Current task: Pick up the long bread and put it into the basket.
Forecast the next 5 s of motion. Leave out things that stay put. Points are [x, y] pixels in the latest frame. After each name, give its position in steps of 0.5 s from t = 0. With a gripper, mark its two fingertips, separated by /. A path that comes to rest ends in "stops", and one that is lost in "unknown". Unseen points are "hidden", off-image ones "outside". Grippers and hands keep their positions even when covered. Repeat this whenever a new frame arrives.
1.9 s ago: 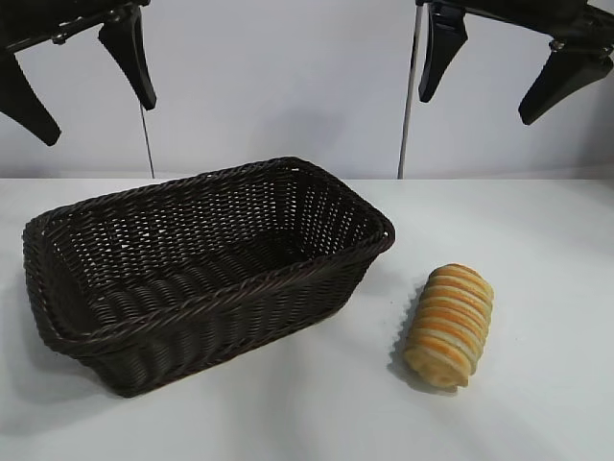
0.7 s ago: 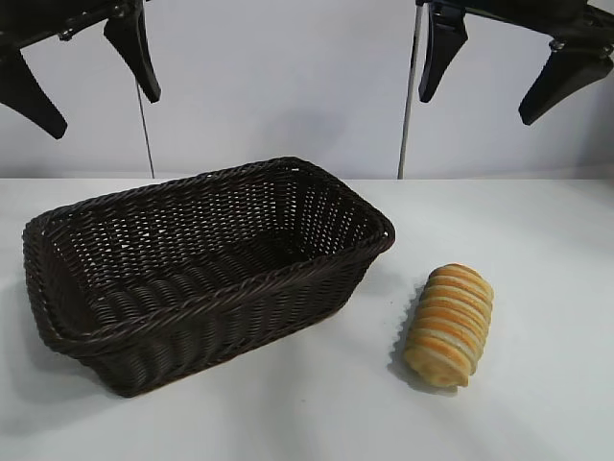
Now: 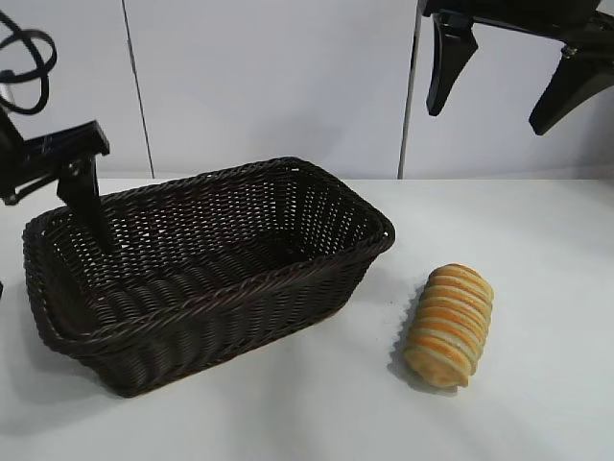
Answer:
dark wicker basket: [207, 275] [208, 276] [214, 273] [231, 220] [238, 218] [241, 248] [249, 257] [256, 266] stops
left gripper: [0, 299]/[108, 253] [24, 315]/[92, 296] [49, 312]/[86, 308] [78, 241]/[105, 235] [96, 225]/[118, 218] [104, 251]/[125, 244] [111, 262]/[133, 255] [117, 273]/[142, 265] [74, 270]/[160, 235] [29, 206]/[128, 164] [2, 168]/[108, 122]

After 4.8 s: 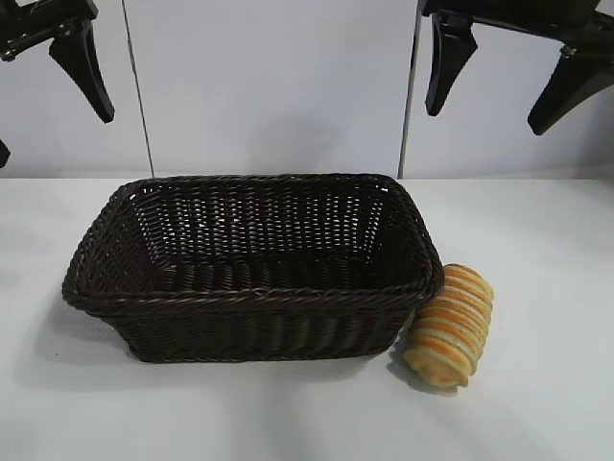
left gripper: [2, 167]/[108, 122] [1, 169]/[108, 123] [28, 187]/[133, 133] [36, 184]/[139, 127] [44, 181]/[144, 121] [52, 178]/[149, 115] stops
right gripper: [432, 115]/[536, 134] [432, 116]/[536, 134] [434, 118]/[539, 136] [442, 121]/[548, 136] [450, 123]/[557, 136] [458, 126]/[567, 135] [508, 179]/[605, 196] [484, 245]/[585, 280] [474, 257]/[568, 305] [466, 290]/[554, 343] [464, 287]/[541, 338]

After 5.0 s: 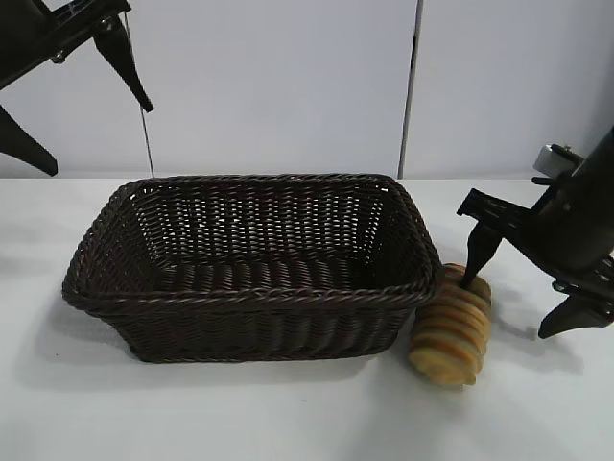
long ridged bread: [451, 325] [459, 324] [469, 321] [470, 319] [470, 320] [470, 320] [471, 322] [471, 324] [478, 258] [486, 190] [466, 158]
right gripper: [463, 287]/[540, 337] [478, 290]/[520, 321] [491, 276]/[499, 284] [480, 241]/[506, 257] [468, 230]/[530, 265] [458, 243]/[533, 284] [474, 264]/[520, 290] [490, 285]/[507, 295] [497, 218]/[514, 229] [503, 148]/[521, 160] [480, 115]/[498, 126]

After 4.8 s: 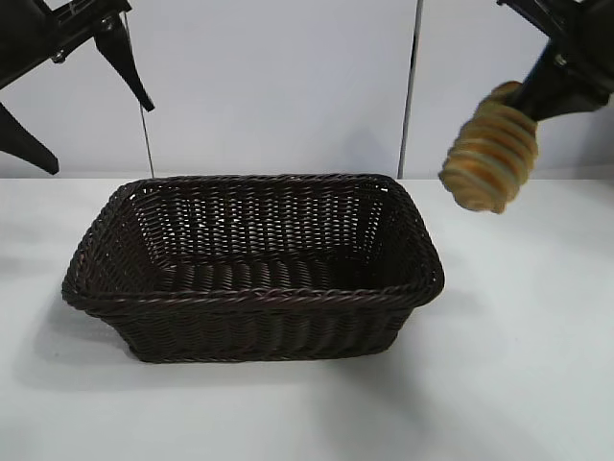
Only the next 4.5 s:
long ridged bread: [490, 149] [430, 172] [370, 195] [322, 215] [326, 225] stops
right gripper: [508, 106]/[526, 118] [438, 128]/[457, 138] [368, 151]/[388, 158] [307, 169]/[335, 176] [278, 171]/[346, 185] [361, 113]/[444, 149] [412, 97]/[503, 139] [425, 105]/[518, 144] [429, 107]/[523, 145] [431, 108]/[526, 145]

